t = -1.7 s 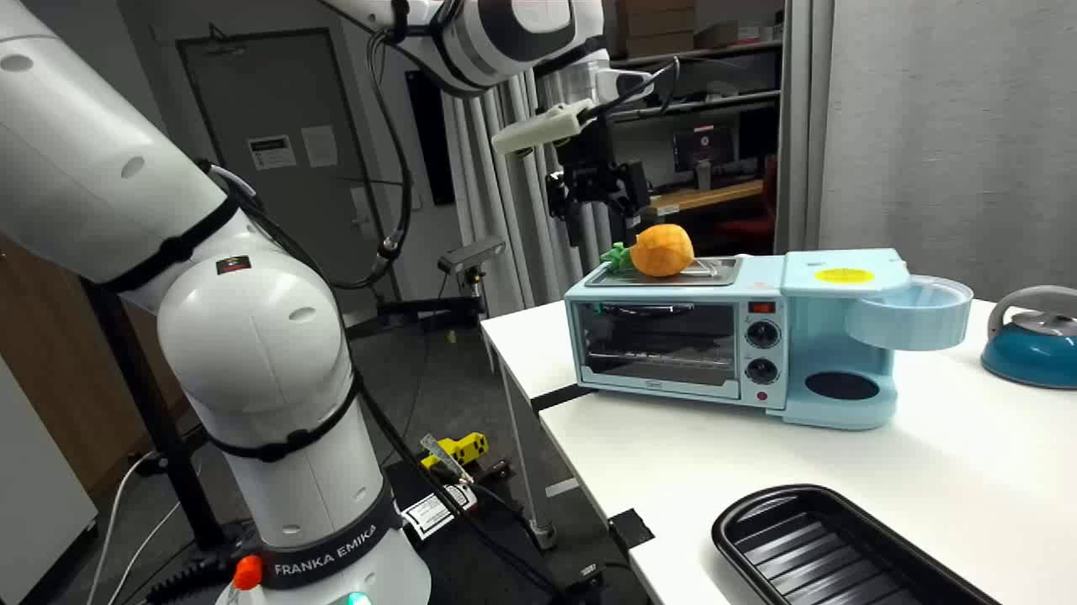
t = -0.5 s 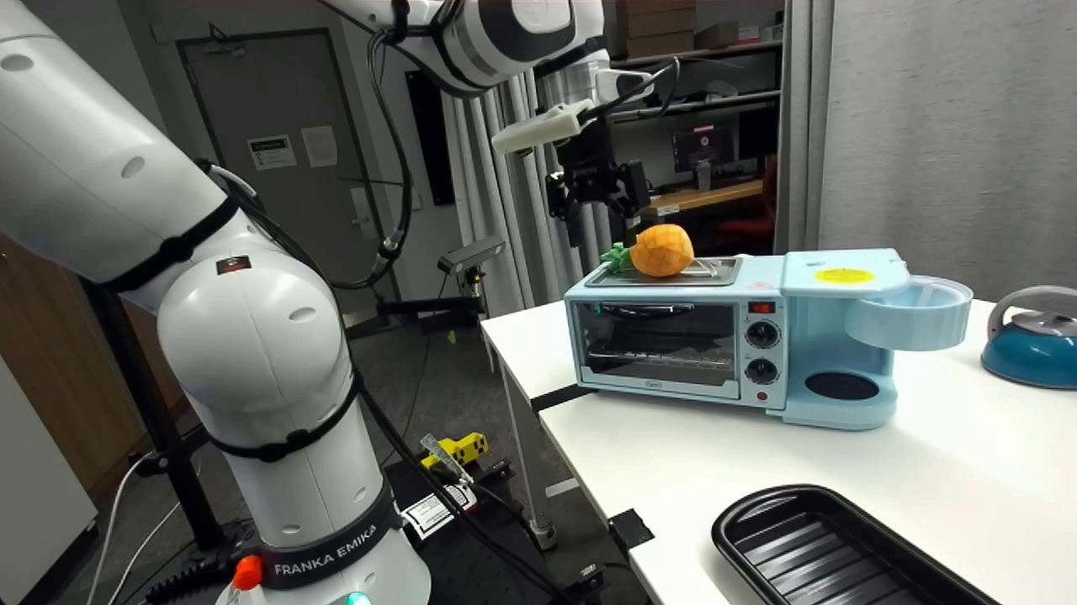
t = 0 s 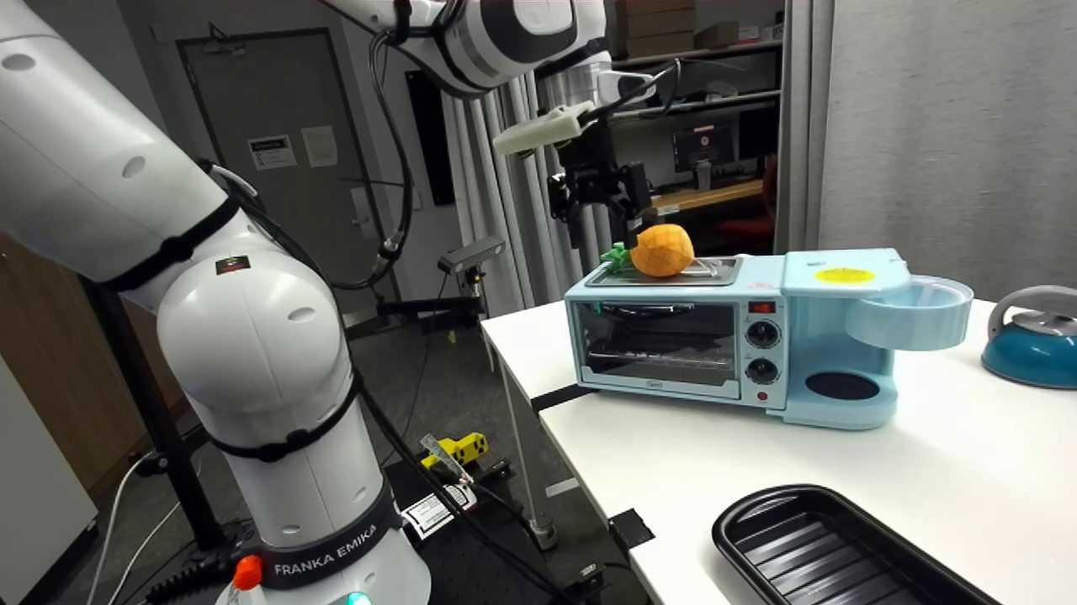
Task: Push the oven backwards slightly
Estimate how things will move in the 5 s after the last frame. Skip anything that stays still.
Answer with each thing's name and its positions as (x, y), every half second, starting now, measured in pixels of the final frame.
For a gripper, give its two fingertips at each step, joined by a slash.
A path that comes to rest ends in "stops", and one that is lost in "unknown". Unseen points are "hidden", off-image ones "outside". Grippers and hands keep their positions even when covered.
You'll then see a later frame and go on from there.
gripper: (631, 246)/(582, 247) (684, 273)/(630, 270) (728, 292)/(667, 286) (782, 299)/(707, 293) (786, 327)/(711, 319) (776, 337)/(730, 332) (758, 331)/(756, 330) (766, 328)/(766, 328) (767, 329)/(766, 329) (768, 328)/(767, 328) (778, 322)/(777, 322)

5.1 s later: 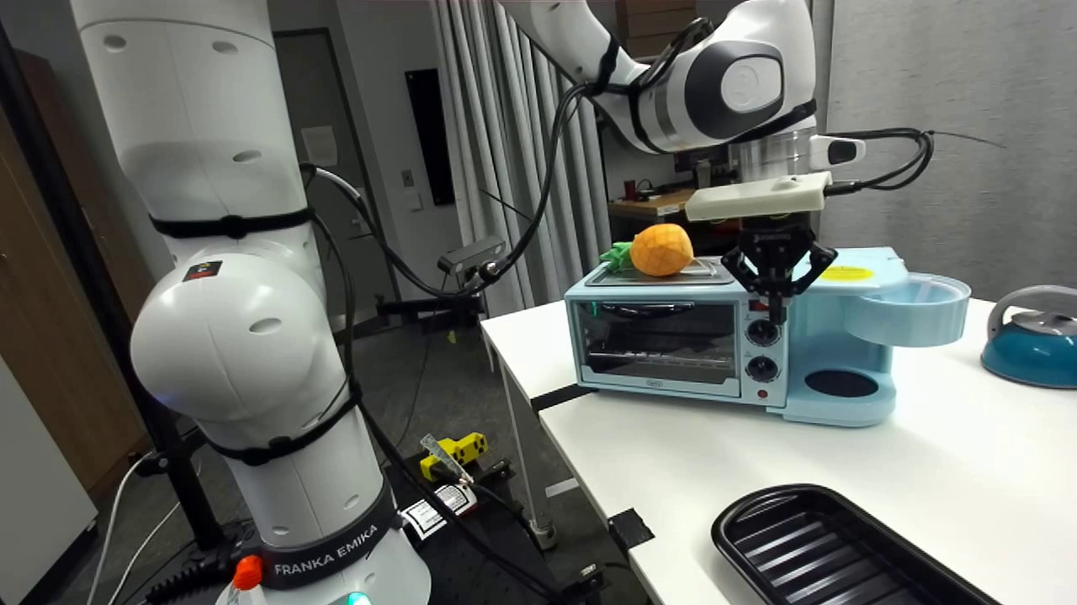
gripper: (779, 322)/(778, 321) (788, 320)/(788, 320) (787, 319)/(787, 319) (786, 308)/(785, 308) (776, 278)/(776, 278) (763, 268)/(762, 268) (762, 263)/(746, 263) (779, 255)/(721, 254) (786, 247)/(711, 247) stops

